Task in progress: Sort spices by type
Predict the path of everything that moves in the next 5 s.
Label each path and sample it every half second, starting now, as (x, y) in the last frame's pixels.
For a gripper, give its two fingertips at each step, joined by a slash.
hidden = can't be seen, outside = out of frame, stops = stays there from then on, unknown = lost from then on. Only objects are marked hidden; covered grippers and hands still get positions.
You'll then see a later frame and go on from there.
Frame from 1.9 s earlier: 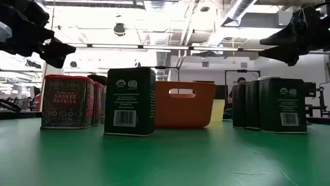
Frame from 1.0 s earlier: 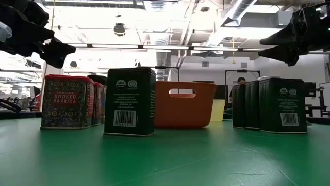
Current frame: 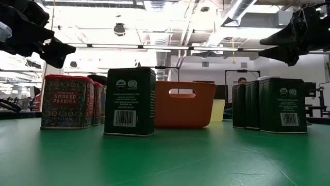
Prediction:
spice jar with white lid: (269, 101) (269, 101) (269, 101) (269, 101) (269, 101) (269, 101) (269, 101) (269, 101) (269, 100) (239, 78) (208, 79)
robot's left gripper: (71, 53)/(52, 42) (71, 53)/(52, 42) (71, 53)/(52, 41) (76, 30)/(60, 10) (78, 26)/(64, 5) (80, 18)/outside (86, 20)/(76, 1) (84, 22)/(74, 5) (82, 27)/(71, 11) (83, 27)/(72, 12) (88, 27)/(80, 15)
robot's right gripper: (258, 42)/(257, 54) (258, 42)/(257, 54) (258, 42)/(257, 54) (257, 29)/(257, 47) (256, 19)/(252, 38) (232, 36)/(231, 45) (280, 59)/(263, 60) (278, 83)/(257, 80) (278, 100)/(261, 98) (245, 80)/(236, 78) (201, 73)/(199, 71)

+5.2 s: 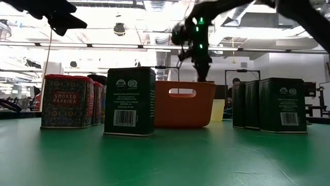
spice bottle with pale label: hidden hidden hidden hidden hidden hidden hidden (246, 71) (219, 78) (212, 95) (214, 103)
robot's left gripper: (86, 25)/(77, 12) (84, 25)/(73, 12) (83, 25)/(72, 13) (80, 26)/(67, 12) (73, 33)/(58, 18) (74, 32)/(60, 17) (74, 34)/(60, 19) (76, 35)/(64, 22) (85, 32)/(75, 20) (79, 38)/(67, 27) (78, 54)/(70, 45)
robot's right gripper: (202, 85)/(201, 84) (202, 98)/(201, 98) (201, 87)/(200, 87) (208, 76)/(208, 75) (242, 70)/(238, 73) (290, 76)/(278, 78) (301, 96)/(286, 95) (264, 83)/(258, 82) (212, 79)/(211, 76) (213, 96)/(212, 94) (208, 78)/(209, 77)

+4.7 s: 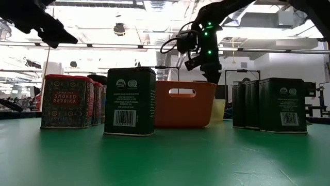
robot's left gripper: (76, 41)/(64, 30) (82, 57)/(77, 51) (94, 71)/(96, 68) (102, 80)/(105, 76) (104, 91)/(109, 90) (101, 92)/(104, 91) (95, 81)/(96, 78) (122, 55)/(124, 53) (132, 88)/(135, 87) (132, 97)/(133, 96) (132, 86)/(133, 85)
robot's right gripper: (211, 94)/(211, 93) (199, 67)/(199, 66) (177, 45)/(180, 46) (179, 34)/(181, 35) (182, 30)/(184, 32) (189, 28)/(191, 30) (191, 32)/(193, 34) (188, 32)/(191, 34) (184, 32)/(189, 36) (187, 30)/(191, 35) (195, 36)/(197, 39)

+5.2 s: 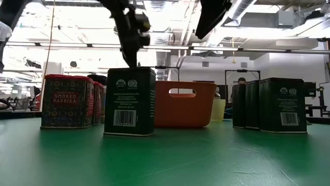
clear spice jar with black lid: hidden hidden hidden hidden hidden (99, 75) (126, 65) hidden hidden hidden hidden
robot's left gripper: (133, 70)/(134, 67) (98, 46)/(88, 39) (93, 71)/(78, 68) (90, 87)/(76, 86) (85, 88)/(77, 87) (98, 67)/(93, 65) (121, 59)/(120, 59) (122, 88)/(122, 88) (122, 85)/(122, 86) (122, 50)/(119, 47) (108, 46)/(99, 39)
robot's right gripper: (196, 36)/(198, 38) (218, 6)/(218, 13) (219, 6)/(219, 12) (217, 5)/(217, 12) (214, 9)/(215, 14) (213, 10)/(214, 15) (208, 11)/(211, 16) (193, 2)/(198, 9) (190, 8)/(196, 15) (184, 17)/(192, 22) (185, 25)/(194, 30)

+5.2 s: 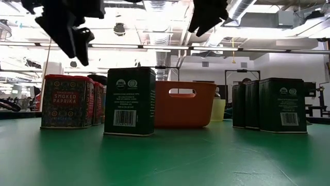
dark green spice tin: (130, 102) (130, 102) (130, 102) (130, 102) (130, 102) (130, 102) (128, 101) (136, 97) (148, 92) (159, 87) hidden
robot's left gripper: (86, 64)/(73, 58) (86, 60)/(59, 59) (72, 31)/(37, 27) (71, 24)/(37, 19) (66, 17)/(36, 6) (63, 15)/(32, 2) (66, 2)/outside outside outside outside outside
robot's right gripper: (188, 31)/(196, 36) (193, 31)/(196, 34) (198, 16)/(199, 22) (180, 27)/(180, 39) (121, 35)/(130, 47) (125, 69)/(132, 74) (130, 83)/(133, 85) (119, 46)/(123, 52) (137, 39)/(142, 40) (156, 70)/(161, 71) (161, 98)/(164, 97)

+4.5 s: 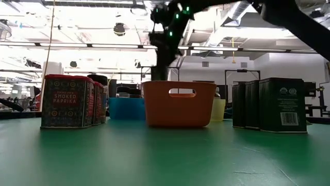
robot's left gripper: outside outside outside (85, 7)/outside (93, 36)/(84, 27) (95, 41)/(87, 34) (95, 43)/(88, 38) (95, 43)/(88, 38) (91, 45)/(83, 39) (87, 47)/(78, 41) (86, 47)/(77, 41)
robot's right gripper: (156, 70)/(161, 71) (161, 98)/(164, 97) (165, 90)/(169, 90) (176, 35)/(176, 38) (200, 39)/(199, 43) (231, 68)/(228, 70) (232, 87)/(228, 87) (229, 90)/(228, 86) (231, 83)/(226, 83) (231, 83)/(227, 83) (246, 103)/(241, 100)

